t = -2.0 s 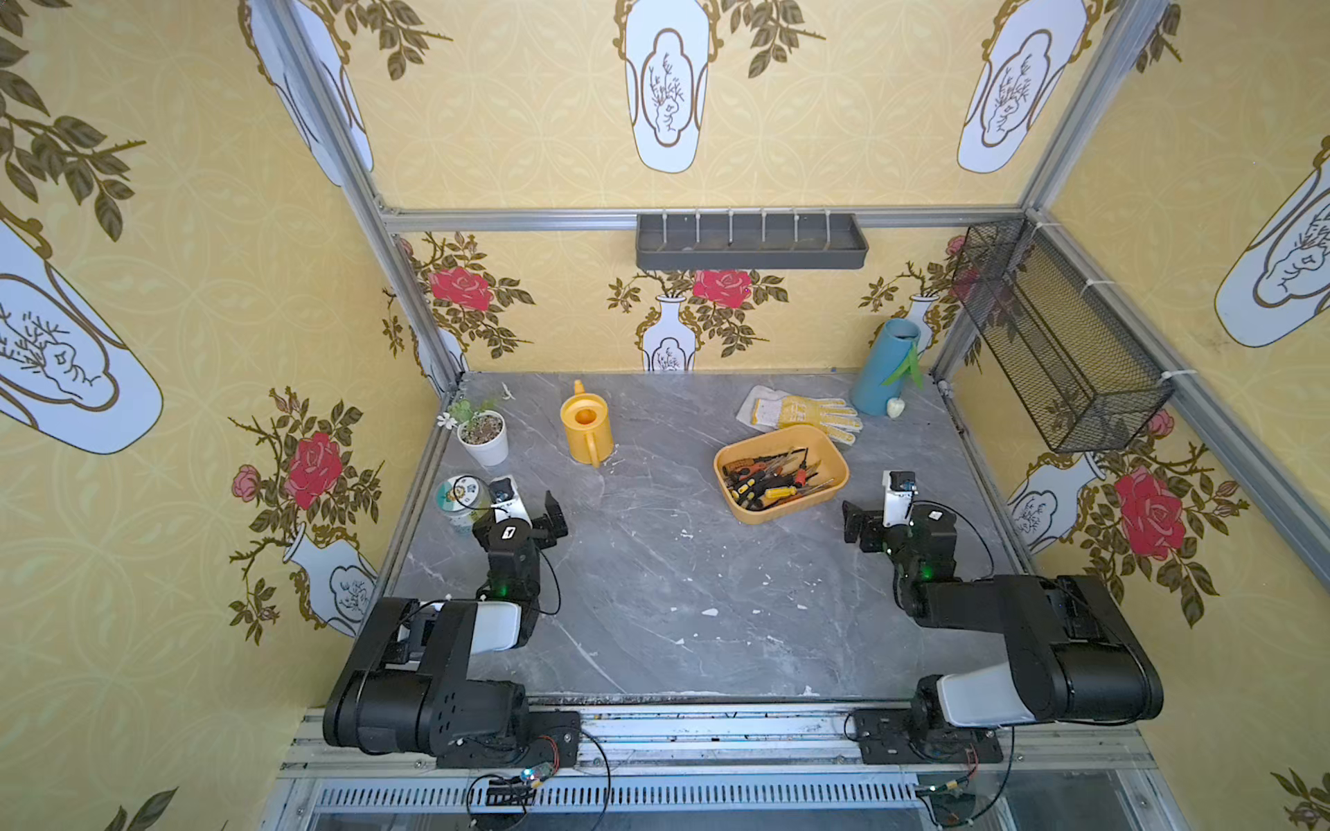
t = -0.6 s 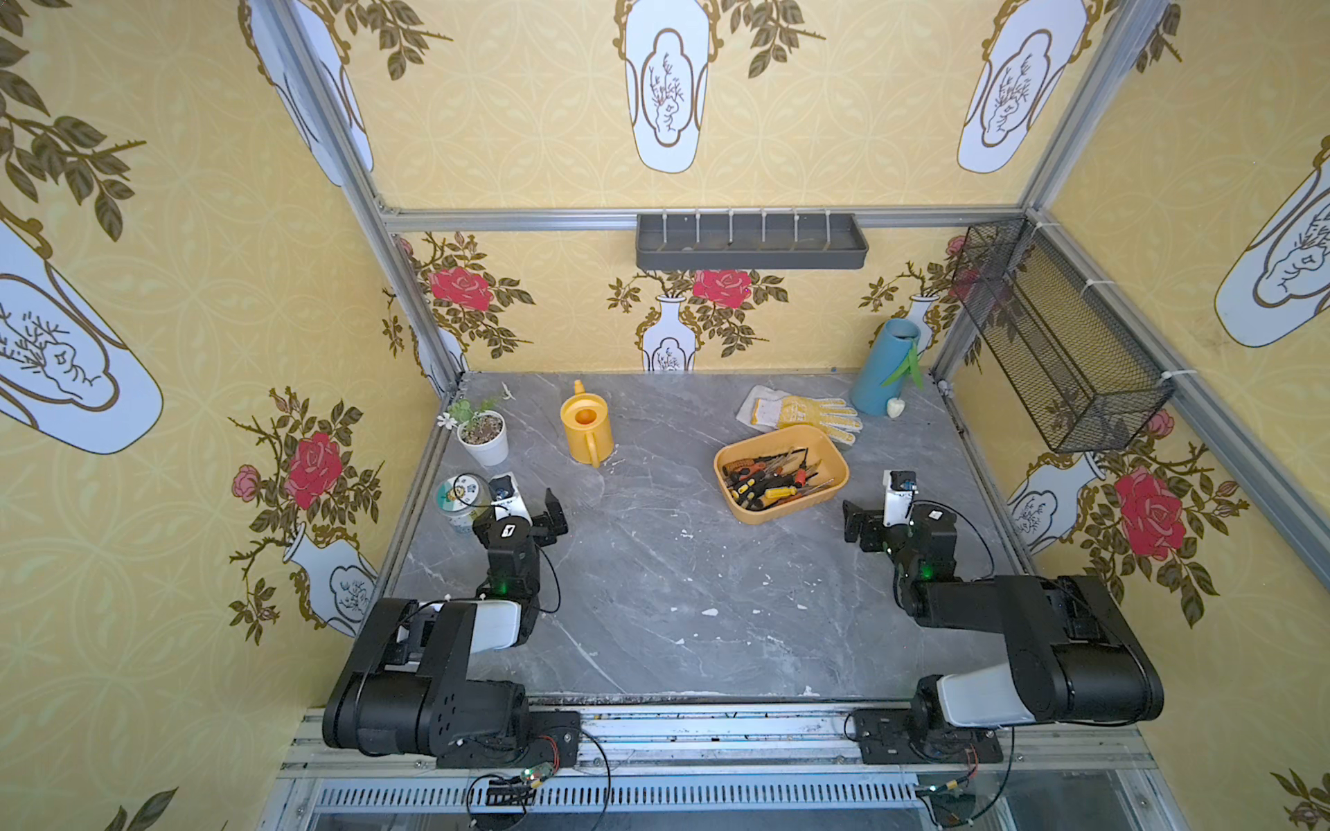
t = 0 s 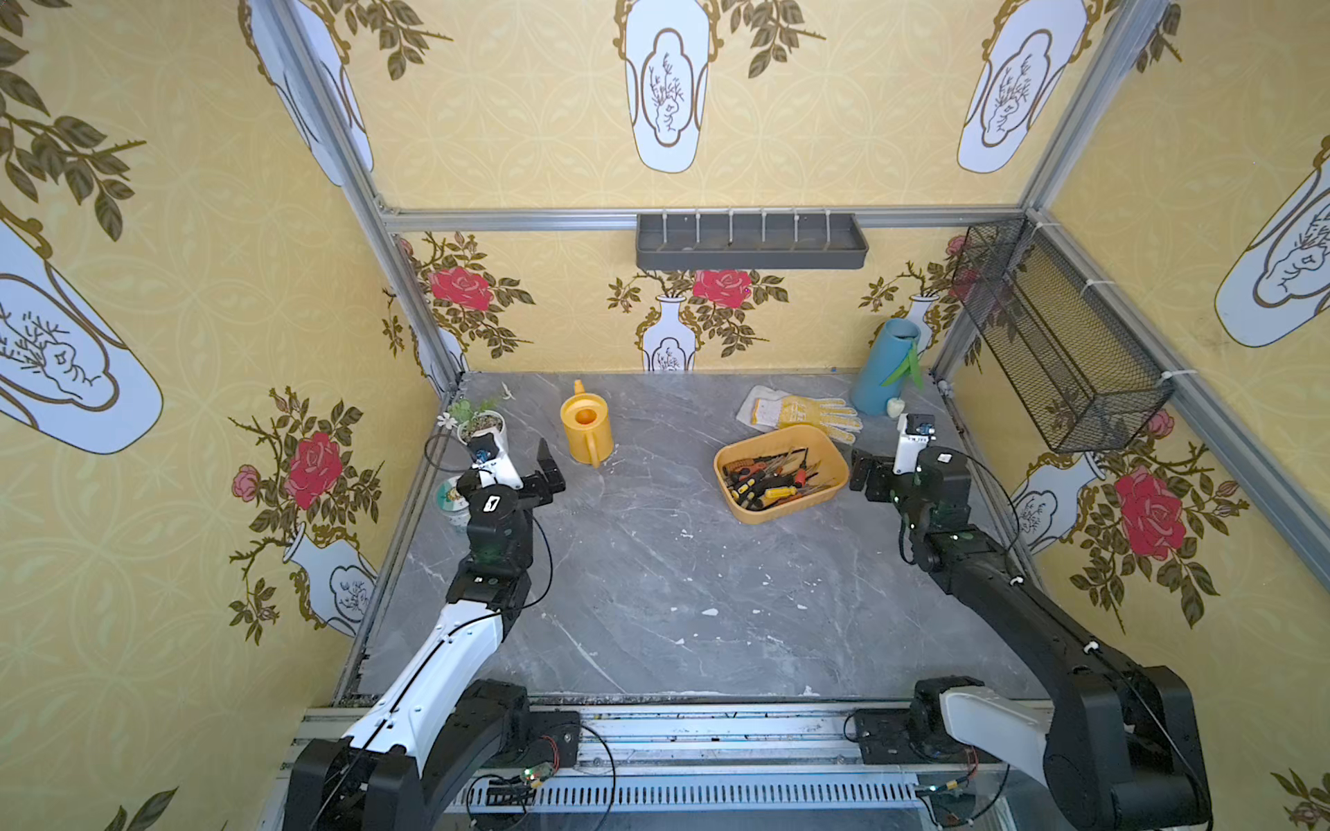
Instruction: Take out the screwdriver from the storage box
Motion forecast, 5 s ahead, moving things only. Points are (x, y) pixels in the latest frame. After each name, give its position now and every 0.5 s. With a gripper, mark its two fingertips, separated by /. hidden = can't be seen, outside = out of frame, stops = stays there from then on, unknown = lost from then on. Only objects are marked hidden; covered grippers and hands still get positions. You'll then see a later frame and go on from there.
yellow storage box: (781, 472) (781, 472) (781, 472) (781, 472) (781, 472) (761, 493) (752, 519) (739, 519) (726, 519) stops
yellow-handled screwdriver: (788, 490) (788, 490) (788, 490) (788, 490) (788, 491) (781, 507) (775, 525) (761, 524) (747, 522) stops
red and black screwdriver: (790, 476) (790, 476) (790, 476) (790, 476) (790, 477) (774, 484) (749, 499) (735, 499) (721, 499) stops
black and yellow screwdriver: (761, 490) (761, 490) (761, 490) (761, 490) (761, 490) (753, 514) (754, 544) (740, 544) (727, 544) stops
robot's left gripper: (482, 453)/(540, 442) (553, 425)/(609, 427) (588, 427)/(641, 434) (625, 447)/(672, 456) (627, 449)/(675, 459) (627, 443)/(675, 453) (632, 446)/(679, 457) (651, 457)/(698, 472) (648, 466)/(696, 480) (641, 485)/(689, 496) (628, 497)/(677, 508)
robot's right gripper: (854, 451)/(906, 455) (840, 490)/(884, 511) (829, 493)/(864, 518) (815, 486)/(846, 508) (807, 491)/(829, 505) (800, 500)/(812, 505) (784, 512)/(789, 514) (763, 506)/(766, 506) (748, 504)/(751, 504) stops

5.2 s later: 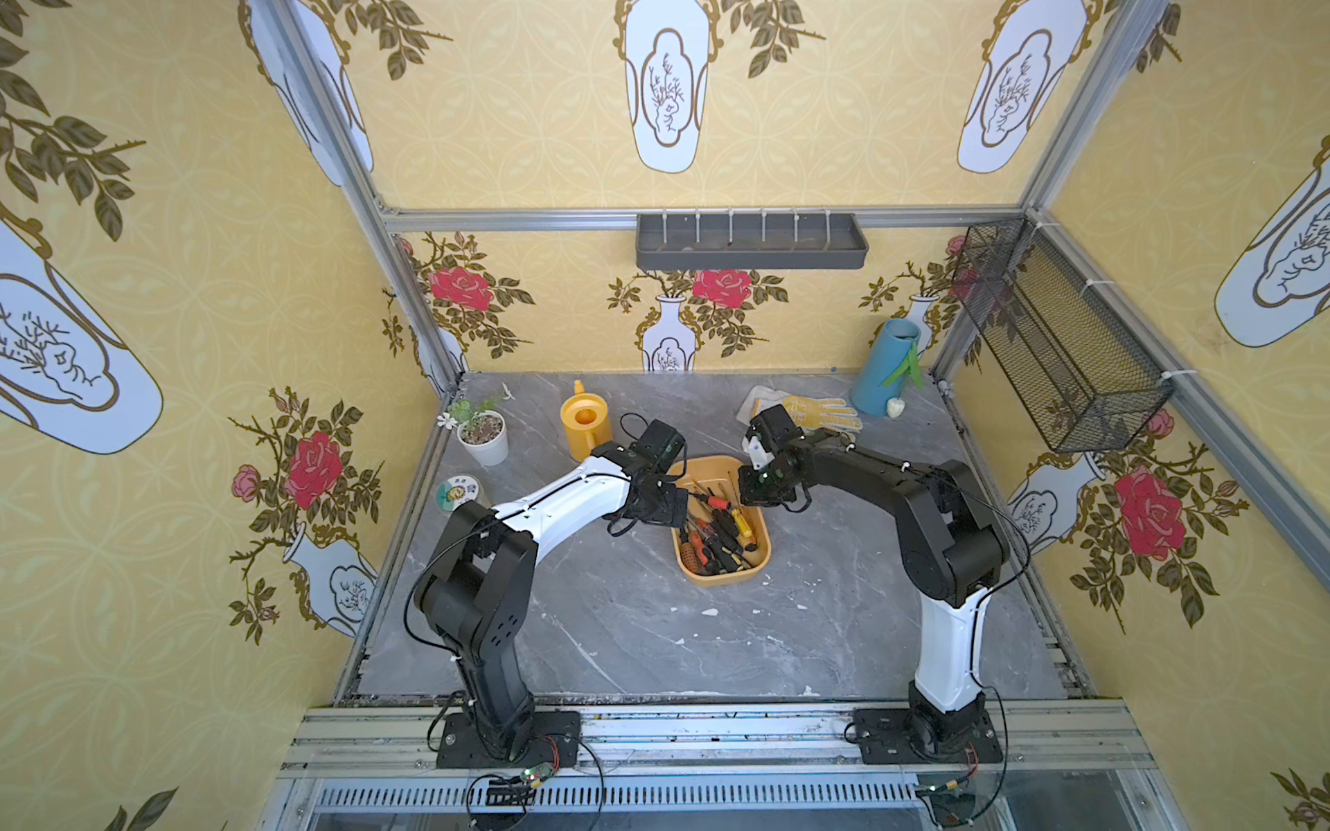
yellow storage box: (719, 519) (715, 519) (710, 519) (705, 519) (700, 519) (698, 517) stops
black and yellow screwdriver: (719, 544) (715, 544) (709, 544) (703, 544) (698, 544) stops
robot's left gripper: (628, 504)/(675, 515) (643, 509)/(670, 515) (656, 510)/(666, 511) (660, 507)/(663, 508) (656, 505)/(658, 505) (654, 501)/(657, 501) stops
robot's right gripper: (740, 500)/(746, 500) (737, 500)/(744, 500) (734, 495)/(742, 496) (731, 489)/(743, 490) (723, 477)/(742, 477) (711, 518)/(730, 516) (704, 527)/(724, 523) stops

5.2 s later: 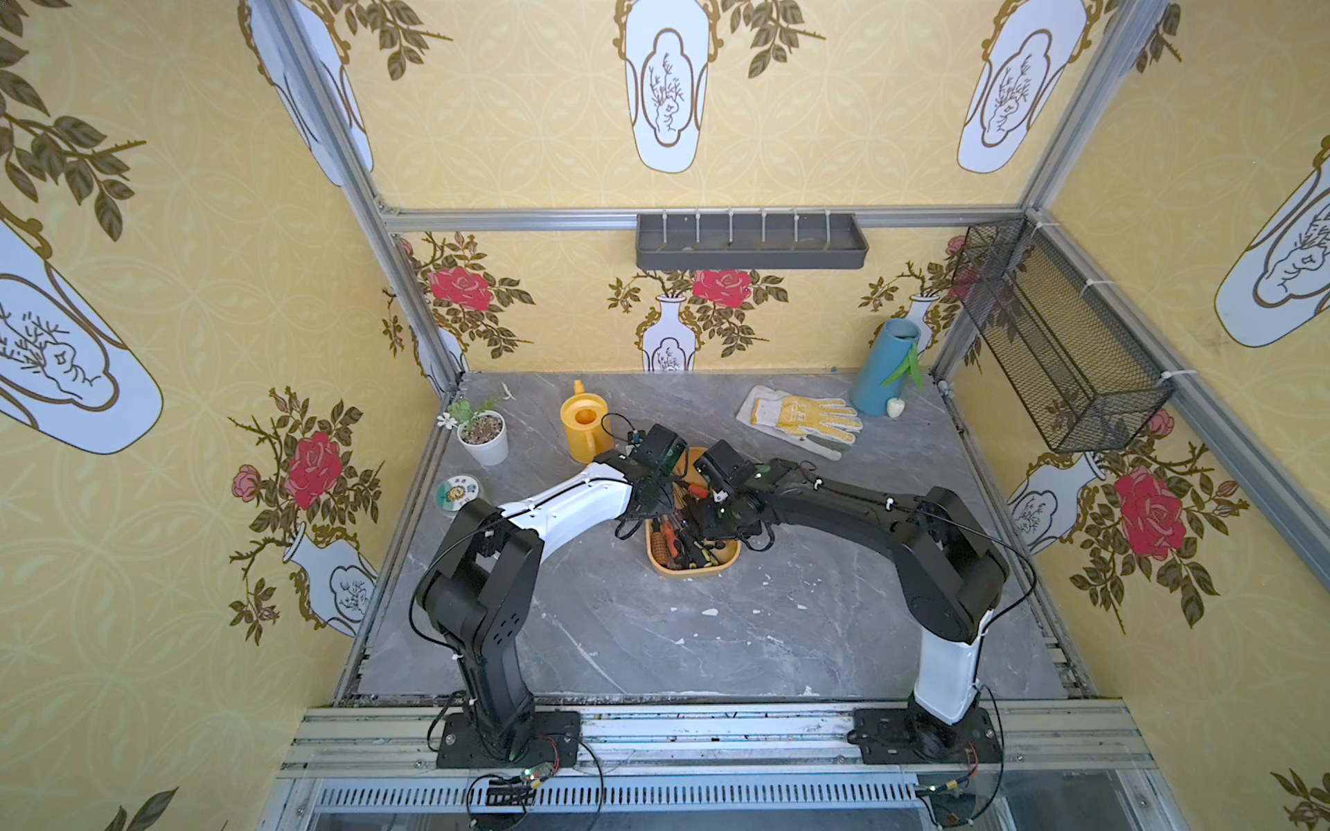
yellow-handled screwdriver: (715, 519) (721, 515) (725, 513) (754, 507) (798, 528) (792, 538) (785, 533) stops
robot's right gripper: (706, 530)/(721, 529) (717, 522)/(726, 522) (717, 516)/(726, 515) (749, 500)/(759, 500) (801, 534)/(810, 534) (794, 553)/(803, 553) (783, 557)/(792, 556) (782, 556)/(790, 554) (779, 554)/(794, 552) (777, 559)/(800, 557) (775, 520)/(802, 517)

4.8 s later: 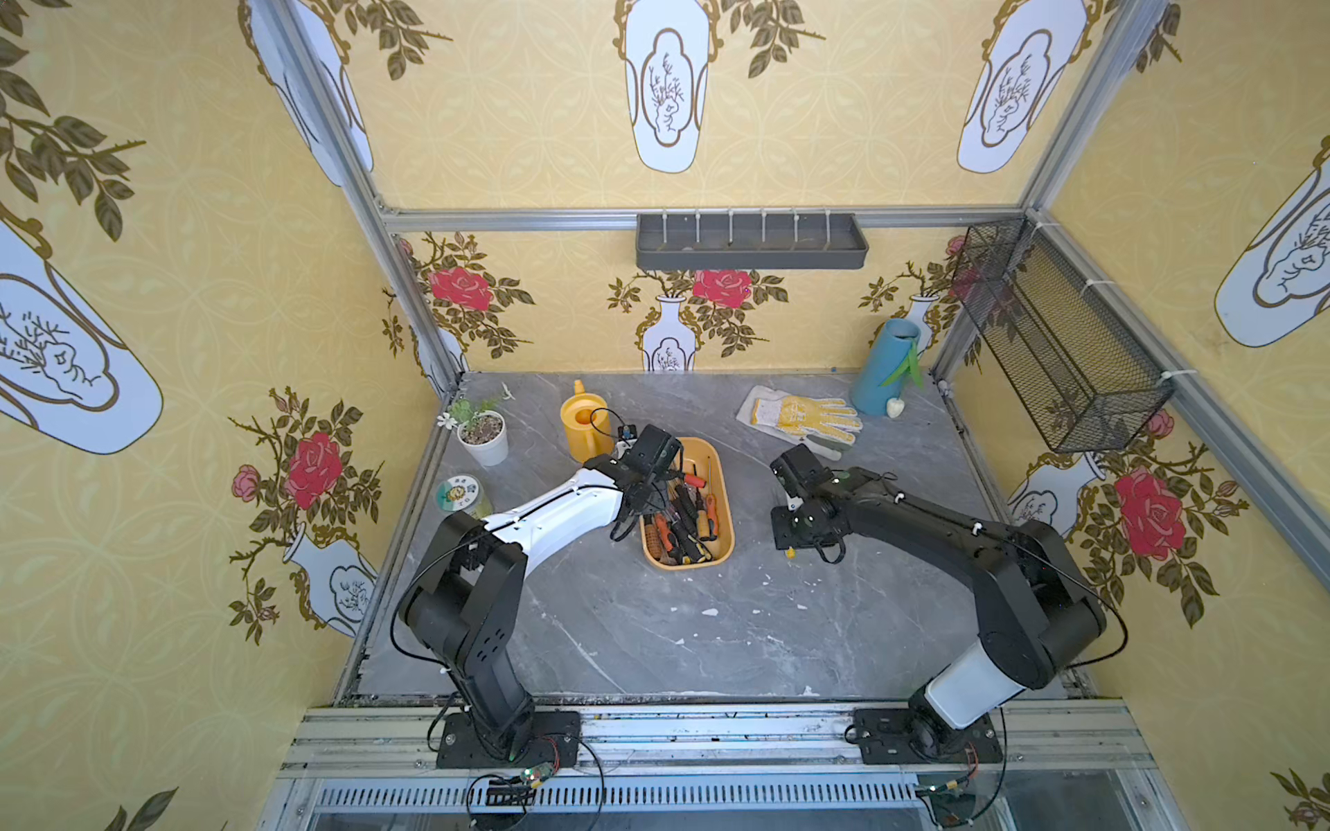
red and black screwdriver: (692, 482) (693, 482) (694, 484) (694, 486) (694, 488) (692, 491) (692, 494) (693, 494) (698, 490) (730, 479) (774, 480)
robot's right gripper: (776, 538)/(803, 536) (745, 486)/(769, 481) (704, 492)/(724, 485) (694, 497)/(712, 488) (690, 488)/(707, 478) (688, 492)/(703, 483) (689, 501)/(700, 494) (693, 499)/(700, 495) (692, 496)/(699, 492) (708, 468)/(716, 465) (773, 472)/(783, 470)

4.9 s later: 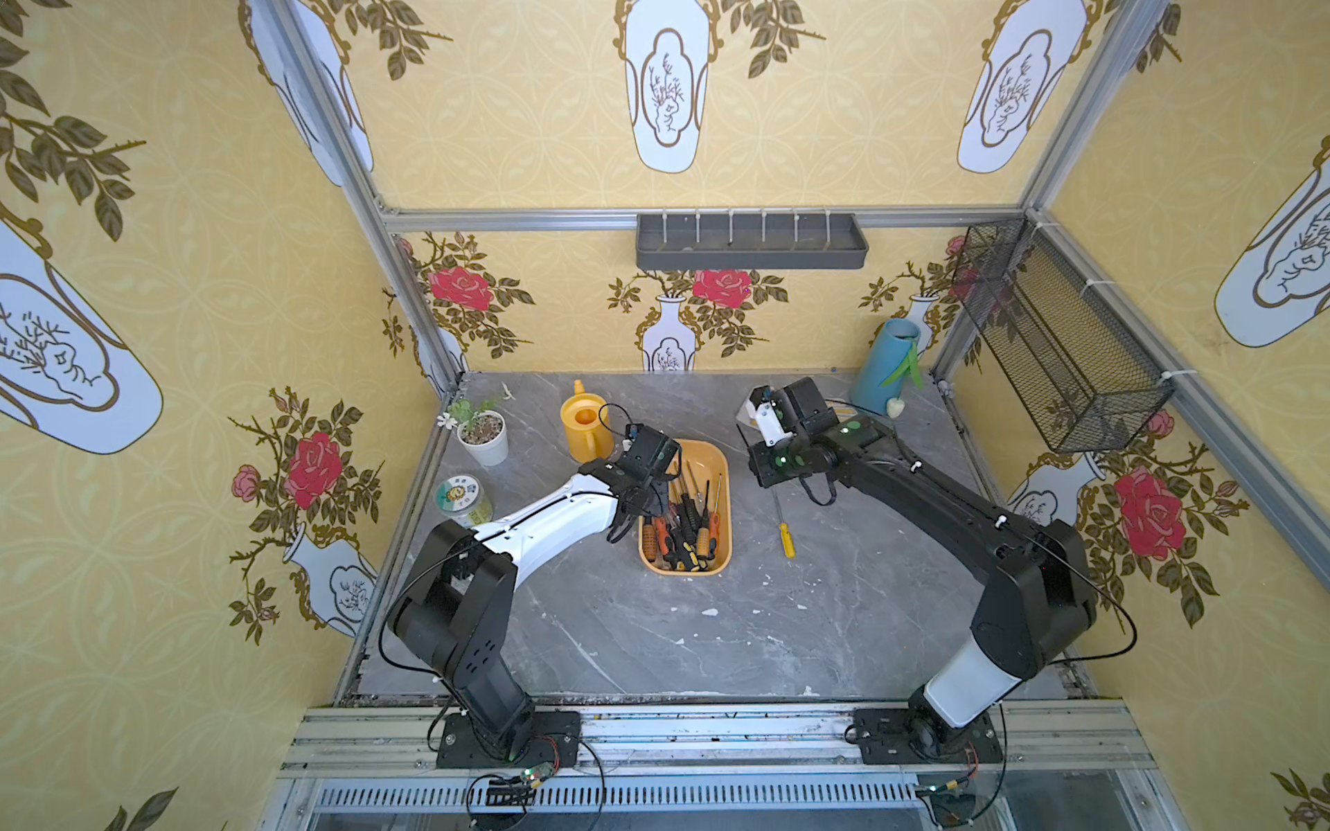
red and black screwdriver: (763, 470) (806, 509) (802, 526) (802, 528) (802, 528) (802, 528) (802, 528) (802, 528) (802, 528) hidden hidden
robot's right gripper: (751, 466)/(760, 463) (800, 509)/(810, 508) (796, 531)/(805, 530) (796, 534)/(805, 533) (796, 534)/(806, 533) (793, 529)/(813, 528) (788, 508)/(814, 507) (747, 486)/(773, 483) (687, 515)/(710, 509) (669, 556)/(690, 548) (670, 567)/(685, 561)

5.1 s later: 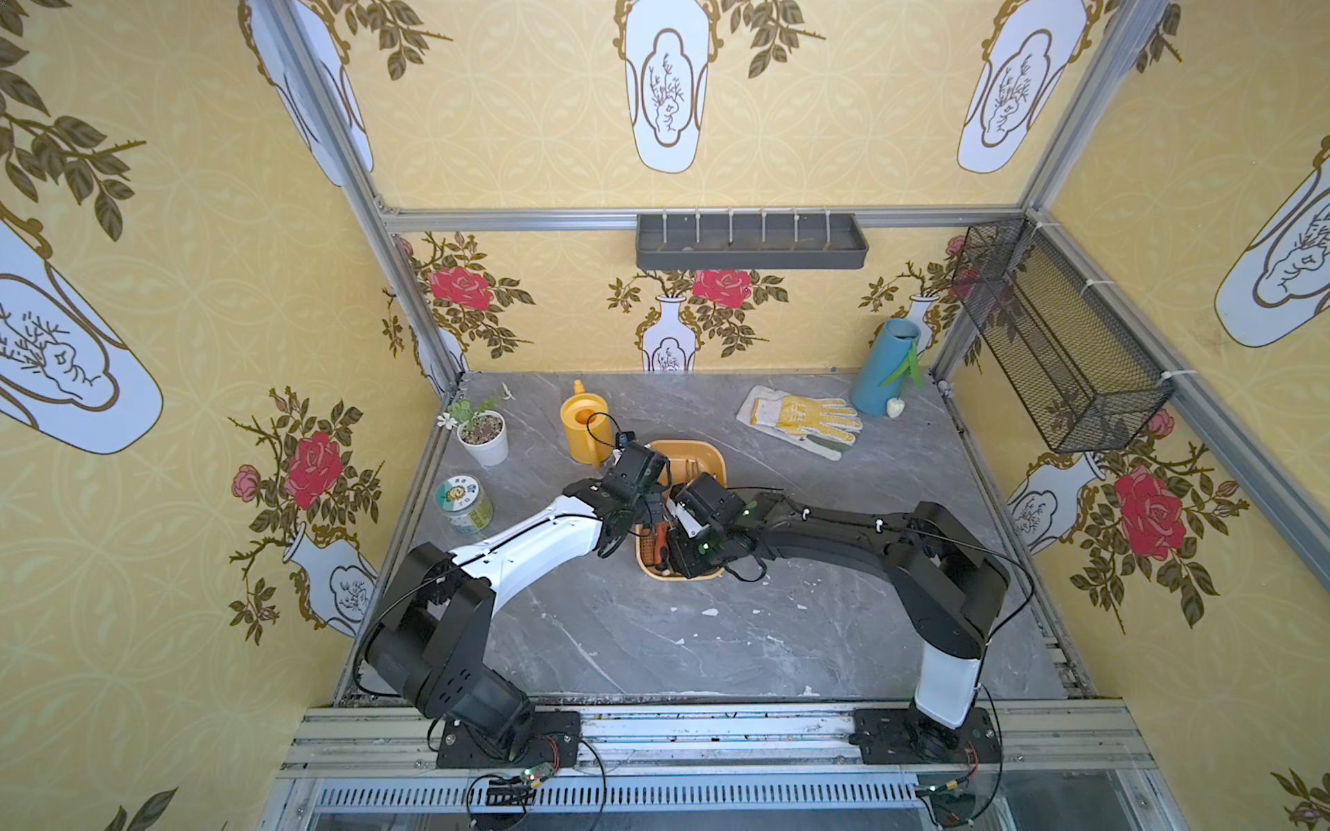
black and yellow screwdriver: (679, 542) (679, 541) (680, 540) (691, 536) (713, 530) (732, 531) (750, 531) (763, 532) stops
robot's right gripper: (673, 566)/(687, 561) (675, 555)/(685, 552) (673, 551)/(684, 547) (678, 547)/(689, 543) (698, 525)/(709, 521) (747, 513)/(759, 512) (757, 538)/(770, 537) (758, 545)/(772, 543) (756, 544)/(778, 541) (746, 513)/(773, 510) (696, 505)/(723, 500)

